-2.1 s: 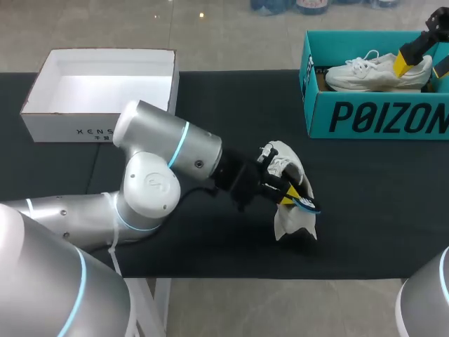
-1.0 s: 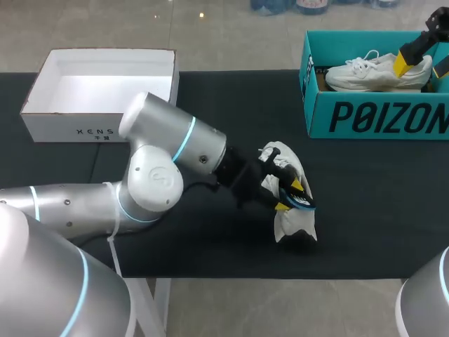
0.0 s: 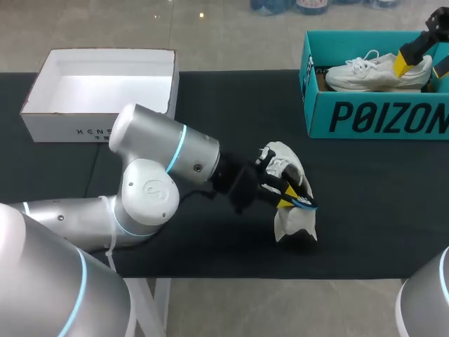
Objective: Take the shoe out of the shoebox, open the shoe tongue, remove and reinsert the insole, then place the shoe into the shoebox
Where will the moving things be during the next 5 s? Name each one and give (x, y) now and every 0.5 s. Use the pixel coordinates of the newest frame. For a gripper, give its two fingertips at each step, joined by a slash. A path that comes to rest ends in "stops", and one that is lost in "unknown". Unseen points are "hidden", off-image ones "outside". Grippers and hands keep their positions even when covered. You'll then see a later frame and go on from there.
robot's left gripper: (296, 198)/(294, 203) (292, 196)/(291, 197) (297, 199)/(294, 203) (296, 181)/(276, 207) (288, 174)/(260, 202) (290, 172)/(258, 194) (292, 175)/(258, 194) (299, 190)/(277, 197) (291, 204)/(291, 204) stops

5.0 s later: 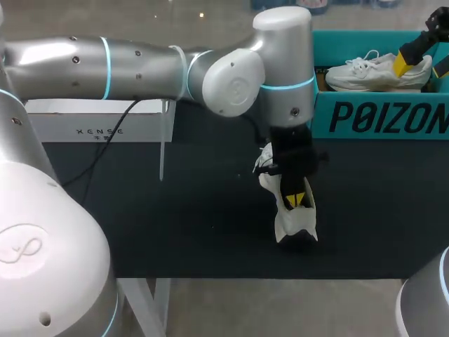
robot's left gripper: (295, 204)/(295, 204) (296, 216)/(296, 216) (302, 223)/(302, 223) (301, 214)/(301, 214) (303, 223)/(303, 223) (299, 210)/(299, 210) (290, 192)/(290, 192) (293, 191)/(290, 191) (305, 197)/(278, 199) (306, 184)/(272, 189) (297, 159)/(262, 165)

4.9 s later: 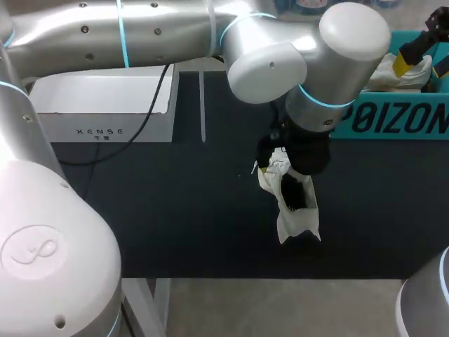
robot's left gripper: (299, 163)/(264, 169) (289, 153)/(270, 157) (288, 171)/(287, 171) (283, 185)/(283, 185) (277, 202)/(276, 204) (286, 194)/(270, 212) (282, 197)/(272, 225) (280, 207)/(287, 238) (291, 197)/(298, 229) (303, 208)/(313, 239) (301, 209)/(311, 240)

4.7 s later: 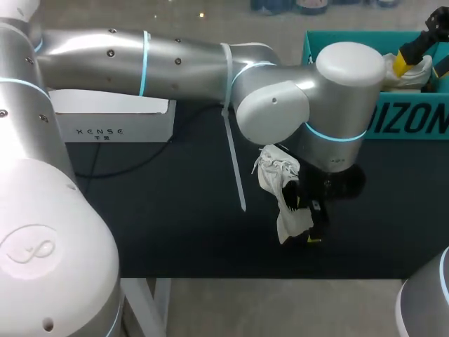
white sneaker with black markings: (290, 192) (290, 192) (286, 191) (271, 186) (270, 184) (246, 177) (228, 173) (231, 173) (225, 163) (194, 138) (158, 117)
black and blue insole: (290, 194) (290, 194) (286, 193) (273, 190) (274, 188) hidden hidden hidden hidden (213, 152) hidden
robot's left gripper: (303, 209)/(313, 240) (300, 210)/(310, 239) (302, 220)/(305, 230) (302, 224)/(303, 226) (276, 224)/(276, 227) (243, 214)/(241, 216) (223, 210)/(222, 212) (223, 210)/(221, 212) (214, 204)/(213, 206) (166, 165)/(164, 167) (90, 124)/(87, 125)

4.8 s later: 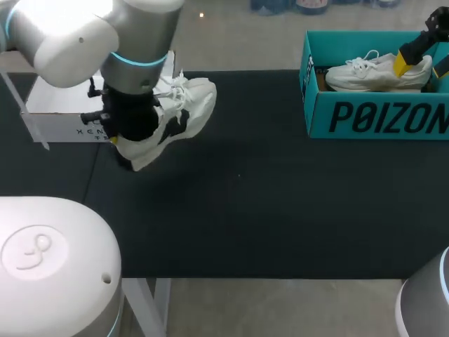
white sneaker with black markings: (166, 121) (148, 112) (130, 104) (112, 95) (95, 86) (78, 78) (84, 80) (92, 90) (96, 99) (98, 105) (99, 107)
robot's left gripper: (119, 140)/(116, 141) (62, 107)/(58, 108) (55, 105)/(51, 106) (54, 106)/(50, 106) (30, 77)/(27, 76) (11, 59)/(7, 58) (24, 63)/(21, 62) (38, 77)/(35, 76) (42, 88)/(40, 87) (47, 100)/(44, 99) (51, 101)/(39, 97)

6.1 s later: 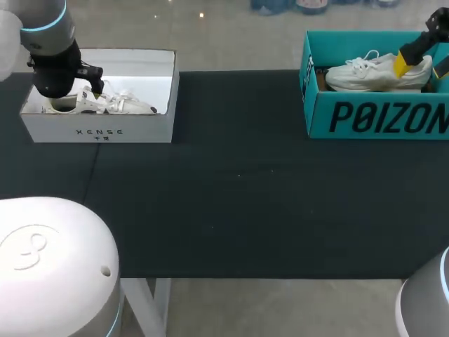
robot's right gripper: (396, 75)/(433, 75) (396, 75)/(433, 75) (396, 75)/(434, 75) (384, 61)/(421, 71) (384, 54)/(420, 62) (386, 50)/(421, 59) (396, 60)/(430, 66) (401, 61)/(435, 66) (407, 59)/(440, 64) (409, 61)/(440, 65) (409, 63)/(440, 66)

